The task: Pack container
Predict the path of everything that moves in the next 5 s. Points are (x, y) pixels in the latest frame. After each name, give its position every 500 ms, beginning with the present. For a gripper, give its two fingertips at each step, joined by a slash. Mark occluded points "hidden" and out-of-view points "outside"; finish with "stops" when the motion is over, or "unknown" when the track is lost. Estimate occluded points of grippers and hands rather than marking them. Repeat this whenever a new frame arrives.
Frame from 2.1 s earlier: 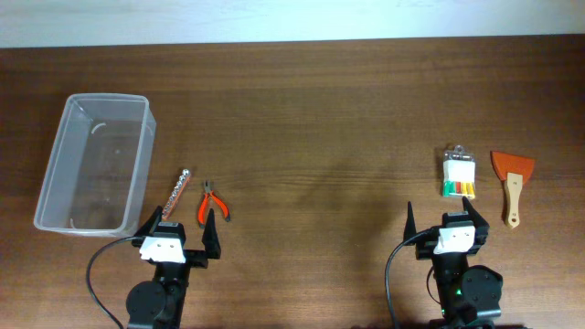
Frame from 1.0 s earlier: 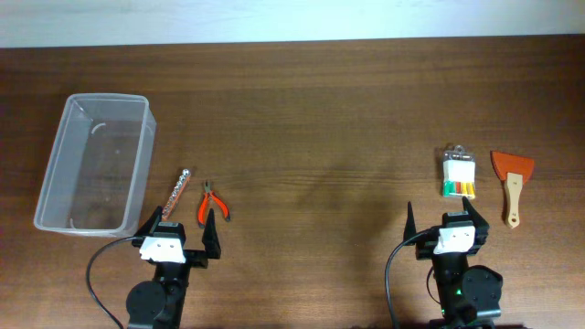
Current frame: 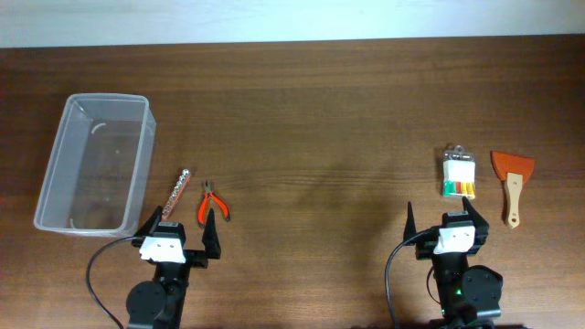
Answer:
clear plastic container: (96, 164) (96, 164) (96, 164) (96, 164) (96, 164) (96, 164) (96, 164) (96, 164) (92, 159) (121, 137) (183, 102)
robot's left gripper: (163, 207)/(211, 210) (164, 208)/(210, 209) (154, 185)/(203, 178) (153, 175)/(204, 164) (80, 213)/(97, 163) (87, 253)/(93, 207) (80, 258)/(87, 217) (83, 245)/(85, 229) (88, 230)/(88, 229) (94, 213)/(94, 211) (132, 131)/(133, 130)
robot's right gripper: (411, 203)/(461, 198) (406, 202)/(450, 202) (409, 186)/(456, 190) (411, 181)/(462, 185) (406, 181)/(455, 186) (405, 181)/(455, 186) (405, 181)/(455, 186) (405, 181)/(454, 186) (405, 181)/(455, 186) (405, 181)/(455, 186) (419, 169)/(471, 174)

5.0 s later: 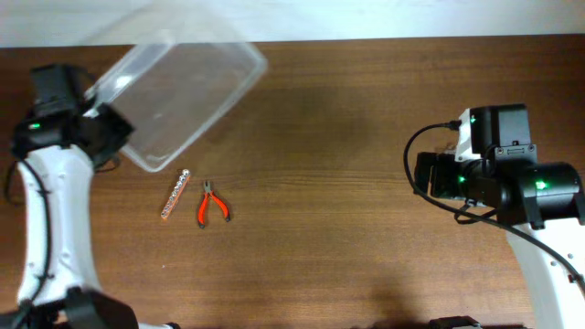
clear plastic container: (174, 99) (310, 145) (311, 168) (307, 184) stops
robot's left gripper: (124, 134)/(125, 133) (233, 145)/(234, 145) (240, 166)/(241, 166) (223, 178)/(244, 179) (211, 161)/(244, 163) (92, 142)/(147, 123) (91, 160)/(141, 137) stops
robot's right gripper: (418, 170)/(470, 175) (454, 163)/(511, 179) (470, 177)/(526, 198) (470, 178)/(527, 198) (465, 175)/(521, 194) (480, 220)/(535, 253) (519, 195)/(572, 227) (457, 175)/(503, 180) (442, 173)/(484, 172) (433, 175)/(472, 175) (434, 174)/(468, 175)

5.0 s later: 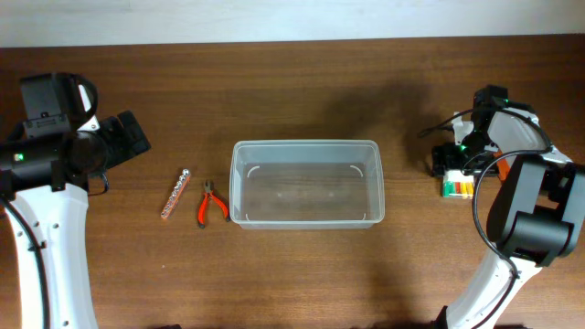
clear pack of multicolored tools: (459, 173) (457, 173) (458, 158) (461, 120) (390, 124) (347, 165) (317, 194) (314, 198) stops
robot's right gripper: (434, 174)/(468, 175) (439, 174)/(462, 175) (441, 174)/(460, 175) (453, 124)/(475, 124) (323, 132)/(336, 113) (310, 191)/(316, 172) (314, 204)/(321, 185) (305, 178)/(324, 140) (488, 111)/(549, 115) (530, 157)/(583, 174) (495, 181)/(540, 192)

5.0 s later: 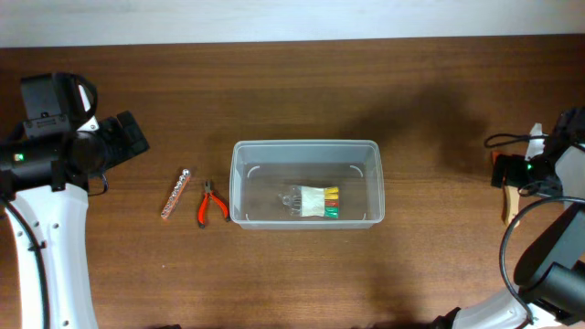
orange scraper with wooden handle: (513, 185) (513, 185) (513, 185) (512, 185) (512, 184) (510, 184) (499, 164) (453, 62) (315, 142) (299, 185) (292, 189)
robot's right gripper: (495, 181)/(540, 192) (495, 192)/(537, 206) (487, 200)/(526, 213) (493, 203)/(517, 212) (499, 205)/(512, 209) (504, 206)/(507, 207) (500, 199)/(502, 200) (445, 99)/(448, 97) (337, 158)/(337, 156) (329, 203)/(332, 189) (324, 188)/(338, 150)

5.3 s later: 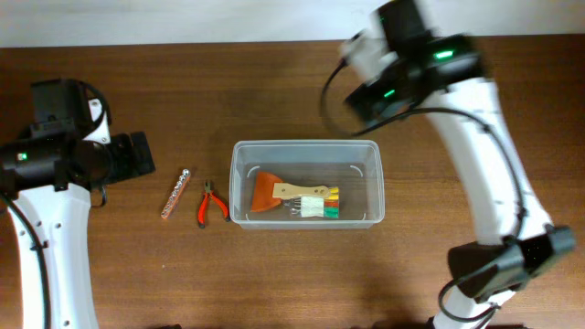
orange socket rail: (175, 194) (175, 194) (175, 194) (175, 194) (183, 180) (201, 146) (220, 112) (288, 158) (290, 182) (278, 171) (275, 169)
robot's left gripper: (93, 173)/(147, 159) (124, 189)/(171, 191) (153, 198)/(191, 207) (154, 200)/(184, 208) (167, 203)/(172, 205) (168, 199)/(172, 200) (208, 103)/(212, 106) (282, 168)/(284, 173) (281, 180)/(286, 193) (267, 145)/(279, 168) (123, 129)/(177, 138)
robot's right gripper: (364, 103)/(403, 72) (455, 82)/(509, 70) (453, 82)/(508, 70) (453, 82)/(508, 70) (453, 82)/(508, 70) (453, 82)/(508, 70) (453, 82)/(508, 70) (453, 82)/(508, 70) (477, 81)/(533, 75) (531, 87)/outside (530, 85)/outside

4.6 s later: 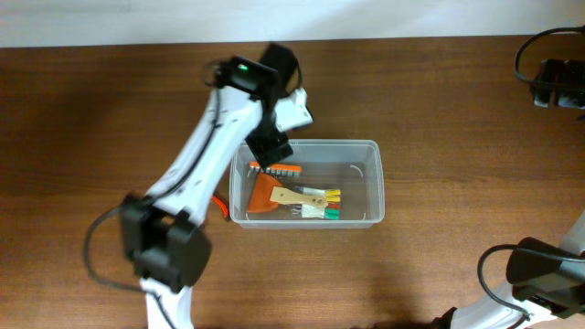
orange-handled pliers: (212, 205) (212, 205) (212, 205) (212, 205) (212, 205) (212, 205) (210, 203) (202, 188) (193, 130) (250, 158) (277, 175)
robot's left gripper: (250, 121)/(273, 158) (120, 139)/(173, 143) (163, 189)/(206, 187) (167, 208)/(208, 206) (168, 203)/(208, 203) (179, 202)/(212, 203) (200, 202)/(204, 202) (197, 203)/(200, 204) (192, 116)/(195, 117) (277, 147)/(277, 151) (286, 165)/(286, 168)

